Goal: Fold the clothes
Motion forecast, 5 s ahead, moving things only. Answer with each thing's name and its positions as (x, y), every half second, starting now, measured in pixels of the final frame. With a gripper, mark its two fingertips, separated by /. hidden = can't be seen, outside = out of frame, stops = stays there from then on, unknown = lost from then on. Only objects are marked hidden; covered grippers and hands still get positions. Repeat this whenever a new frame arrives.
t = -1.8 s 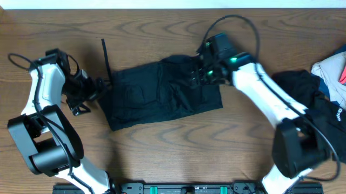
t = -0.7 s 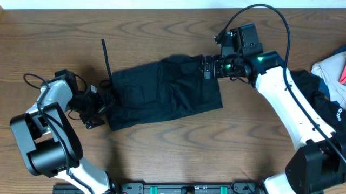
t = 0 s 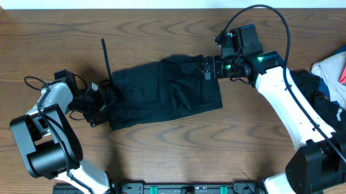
robot's left gripper: (108, 117)/(123, 101) (117, 109)/(119, 107) (117, 108)/(117, 108) (106, 96)/(106, 96) (127, 88)/(127, 88) (144, 76)/(144, 76) (136, 75)/(160, 73) (97, 97)/(123, 85) (92, 122)/(112, 104) (101, 130)/(116, 111) (109, 128)/(122, 109)
robot's right gripper: (199, 68)/(220, 67) (200, 69)/(220, 68) (200, 71)/(221, 70) (201, 70)/(222, 69) (195, 73)/(215, 71) (190, 83)/(208, 83) (184, 89)/(202, 87) stops

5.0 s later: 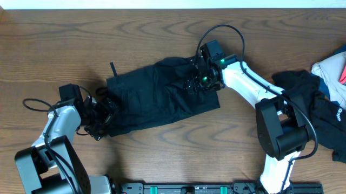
black drawstring shorts: (161, 96) (163, 93) (166, 90) (159, 94) (156, 98) (160, 99) (164, 101) (167, 101) (170, 100) (173, 99) (178, 97)
robot's left gripper: (109, 128)/(122, 109) (112, 114)/(124, 97) (123, 103)/(126, 99) (117, 110)/(118, 110) (106, 97)/(108, 96) (138, 97)/(139, 97) (145, 94)/(147, 94) (160, 94)/(161, 94) (169, 98)/(170, 99) (172, 97)/(173, 97) (179, 97)/(180, 98)
robot's right gripper: (184, 89)/(202, 88) (184, 90)/(202, 88) (183, 90)/(201, 89) (181, 94)/(199, 92) (177, 97)/(194, 95) (172, 102)/(190, 98) (172, 102)/(190, 99) (171, 102)/(190, 99) (173, 99)/(193, 98) (209, 82)/(230, 89) (215, 79)/(236, 86)

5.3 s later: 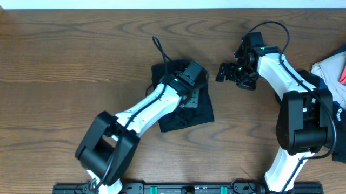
black drawstring shorts: (182, 96) (183, 96) (179, 96) (179, 96) (179, 96) (183, 95) (188, 94) (193, 93) stops
robot's left gripper: (185, 99)/(190, 100) (184, 98)/(205, 102) (182, 87)/(206, 92) (122, 82)/(152, 77) (66, 99)/(96, 81) (66, 102)/(95, 84) stops
robot's right gripper: (218, 79)/(239, 86) (220, 79)/(242, 86) (224, 74)/(246, 82) (214, 56)/(228, 60) (160, 75)/(161, 74) (147, 99)/(148, 99) (163, 92)/(166, 93) (168, 87)/(170, 88) (179, 87)/(182, 87) (180, 103)/(182, 104) (182, 95)/(183, 95)

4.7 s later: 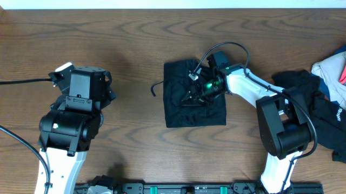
robot's right gripper: (181, 103)/(182, 104) (183, 93)/(183, 93) (182, 115)/(182, 115) (184, 115)/(184, 115) (181, 71)/(183, 71) (178, 69)/(180, 69) (182, 78)/(182, 78) (193, 65)/(194, 65) (188, 106)/(188, 106) (186, 107)/(186, 107) (187, 66)/(189, 66)

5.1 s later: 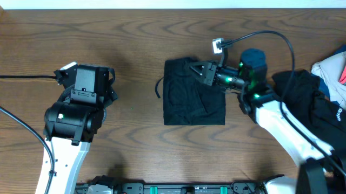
black drawstring shorts: (194, 93) (194, 93) (194, 93) (194, 92) (193, 92) (191, 92) (190, 92) (191, 92) (191, 92) (190, 91) (176, 84)
robot's left gripper: (70, 103)/(100, 87) (70, 103)/(100, 87) (70, 103)/(100, 87) (70, 103)/(100, 87) (70, 103)/(100, 87) (71, 103)/(101, 87) (107, 92)/(136, 84) (158, 90)/(166, 90) (187, 93)/(187, 93) (187, 95)/(187, 95) (170, 83)/(171, 83)
robot's right gripper: (185, 65)/(188, 65) (179, 72)/(182, 73) (180, 63)/(182, 64) (177, 74)/(178, 75) (178, 107)/(180, 108) (175, 103)/(176, 104) (200, 67)/(204, 70) (243, 61)/(244, 64) (251, 76)/(254, 78) (251, 77)/(255, 80) (251, 80)/(254, 83)

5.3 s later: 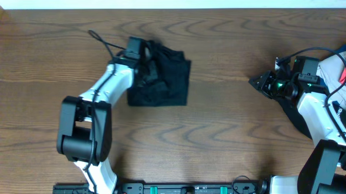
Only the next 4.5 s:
black drawstring shorts: (157, 74) (126, 60) (103, 49) (94, 44) (93, 38) (94, 35) stops
robot's left gripper: (150, 75)/(151, 74) (110, 56)/(110, 56) (97, 43)/(97, 43) (87, 39)/(87, 39) (87, 32)/(88, 32) (89, 30)/(90, 30) (88, 27)/(105, 27) (78, 20)/(101, 18) (70, 16)/(94, 13) (53, 10)/(87, 6)
robot's right gripper: (250, 81)/(254, 84) (250, 84)/(253, 87) (249, 87)/(253, 91) (250, 88)/(254, 91) (250, 88)/(254, 91) (250, 88)/(254, 91) (249, 88)/(255, 92) (249, 89)/(255, 93) (249, 89)/(256, 94) (255, 86)/(265, 90)

